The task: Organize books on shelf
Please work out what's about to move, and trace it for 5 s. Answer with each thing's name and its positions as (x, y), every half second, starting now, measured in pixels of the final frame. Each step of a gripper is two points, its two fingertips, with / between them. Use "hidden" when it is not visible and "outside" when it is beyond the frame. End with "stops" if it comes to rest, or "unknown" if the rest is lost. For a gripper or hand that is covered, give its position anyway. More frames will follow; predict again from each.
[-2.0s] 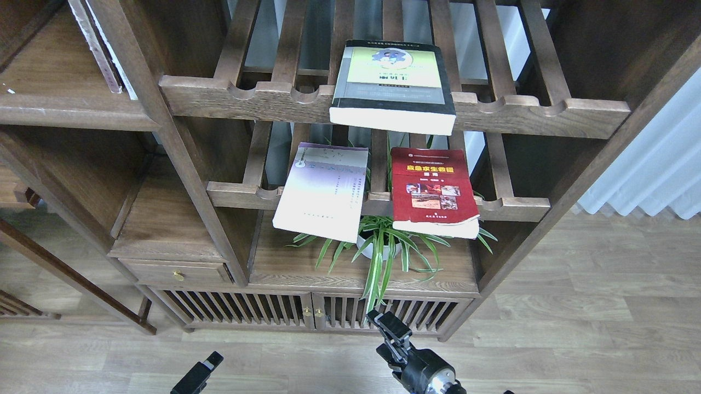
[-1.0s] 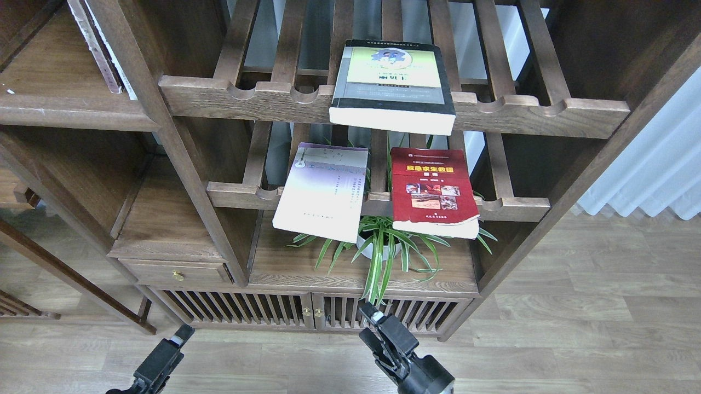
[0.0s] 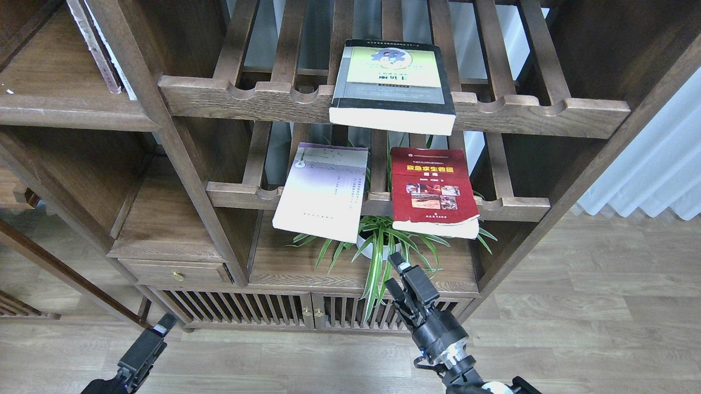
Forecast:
red book: (433, 190) (433, 190) (433, 190) (433, 190) (429, 215) (426, 243) (411, 269) (344, 332) (319, 346) stops
robot's left gripper: (153, 316)/(197, 342) (144, 314)/(189, 340) (136, 315)/(181, 340) (130, 314)/(174, 339) (124, 309)/(168, 332) (142, 325)/(183, 350) (165, 333)/(204, 359) (210, 331)/(248, 358) (265, 338)/(298, 364) (290, 345)/(309, 360) (302, 350)/(306, 352)
robot's right gripper: (411, 259)/(371, 279) (441, 214)/(401, 227) (443, 213)/(423, 217) (444, 213)/(440, 214) (442, 246)/(438, 247) (427, 299)/(423, 300) (415, 315)/(411, 317) (361, 350)/(355, 354) (341, 366)/(335, 371) stops

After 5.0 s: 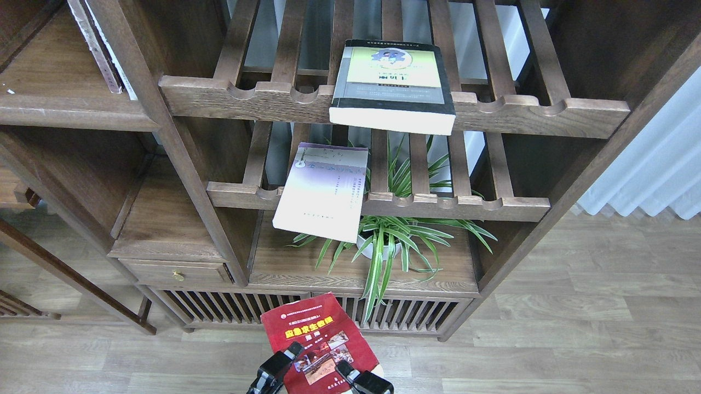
red book: (320, 348) (315, 346) (305, 348) (301, 350) (300, 350) (302, 349) (255, 309) (188, 288) (113, 263) (55, 192) (9, 116)
robot's left gripper: (302, 350)/(305, 352) (296, 347)/(299, 350) (269, 364)/(271, 367) (267, 366)/(270, 369) (267, 365)/(269, 367) (267, 362)/(269, 364) (202, 305)/(205, 307) (152, 302)/(155, 304) (61, 253)/(66, 255) outside outside
robot's right gripper: (343, 368)/(337, 373) (366, 357)/(334, 384) (376, 349)/(340, 378) (377, 347)/(341, 377) (377, 348)/(341, 378) (358, 360)/(356, 362) (391, 343)/(354, 370) (395, 340)/(358, 366) (395, 338)/(358, 365) (398, 349)/(362, 375) (399, 353)/(363, 380)

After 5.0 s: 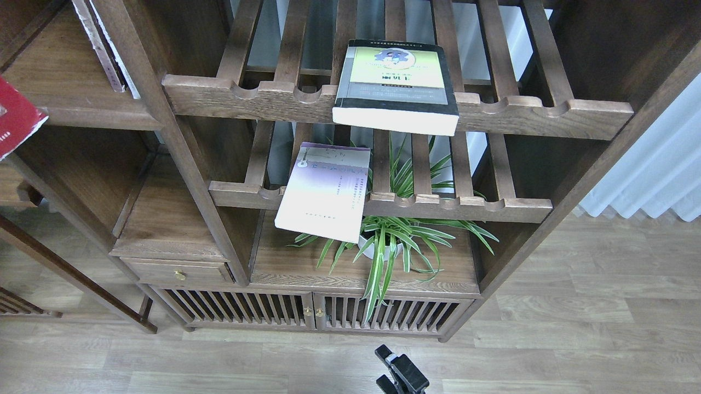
red book: (9, 115) (26, 31) hidden hidden hidden (53, 7) (78, 29) (93, 42) stops
robot's left gripper: outside outside outside outside outside outside outside outside outside outside/(5, 113) outside/(28, 192)
robot's right gripper: (399, 353)/(363, 380) (399, 357)/(363, 383) (402, 359)/(366, 385) (404, 356)/(367, 382) (405, 355)/(368, 379) (403, 354)/(366, 378) (406, 355)/(369, 378) (404, 346)/(367, 369) (406, 331)/(368, 352) (414, 319)/(375, 337) (440, 268)/(396, 285)

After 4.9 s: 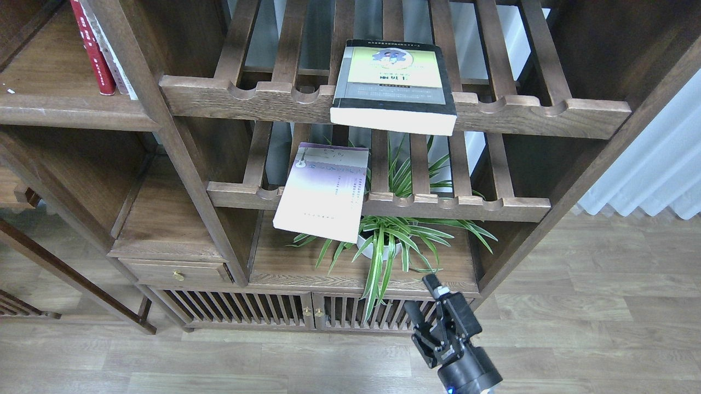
thick black and green book: (393, 85) (393, 85) (393, 85) (393, 85) (393, 85) (393, 84) (393, 75) (397, 69) (429, 111) (456, 171) (477, 242)
robot's left gripper: outside/(26, 187) outside/(15, 213) outside/(7, 216) outside/(1, 212) outside outside outside outside outside outside outside
robot's right gripper: (438, 279)/(394, 295) (450, 193)/(399, 216) (411, 143)/(354, 179) (402, 108)/(346, 145) (406, 85)/(348, 123) (412, 75)/(368, 102) (393, 92)/(386, 96) (399, 100)/(395, 102) (434, 171)/(430, 172) (477, 228)/(472, 229) (513, 285)/(509, 286)

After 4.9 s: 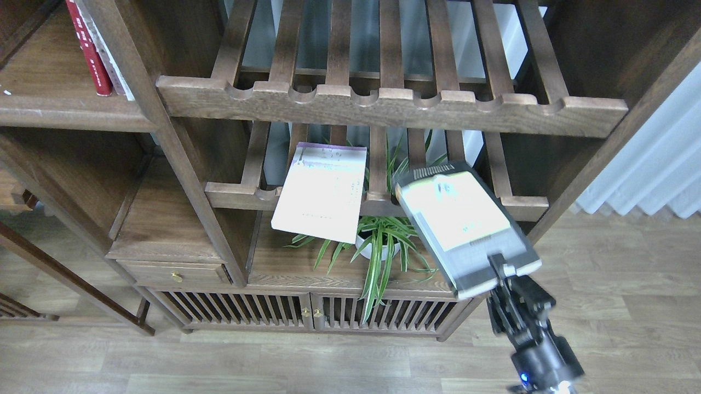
thick black and green book: (467, 228) (517, 296) (490, 316) (439, 320) (388, 324) (339, 326) (316, 332) (296, 338) (285, 340) (280, 339) (216, 317)
robot's left gripper: outside outside (0, 236)/(57, 266) (81, 286)/(127, 313) (152, 317)/(191, 344) (185, 327)/(223, 354) (212, 323)/(251, 349) (244, 326)/(278, 353) (275, 333)/(280, 337) (275, 330)/(276, 331) (218, 306)/(219, 307)
robot's right gripper: (505, 275)/(501, 276) (544, 324)/(539, 325) (509, 346)/(504, 348) (444, 336)/(439, 338) (403, 343)/(398, 346) (357, 334)/(352, 338) (340, 351)/(335, 355) (321, 355)/(316, 361) (318, 355)/(313, 361) (334, 345)/(306, 377) (341, 342)/(306, 384)

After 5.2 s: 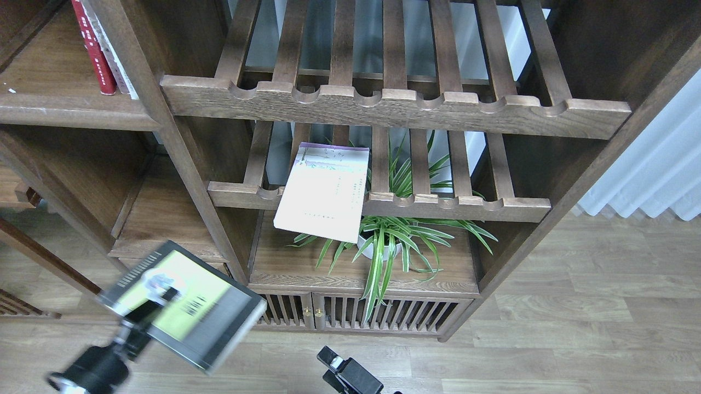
thick black and green book: (183, 305) (54, 216) (11, 140) (7, 33) hidden hidden (20, 11) (33, 10) (47, 9) (58, 11) (48, 31)
robot's left gripper: (166, 284)/(167, 284) (24, 195)/(25, 196) outside outside outside outside outside outside outside outside outside

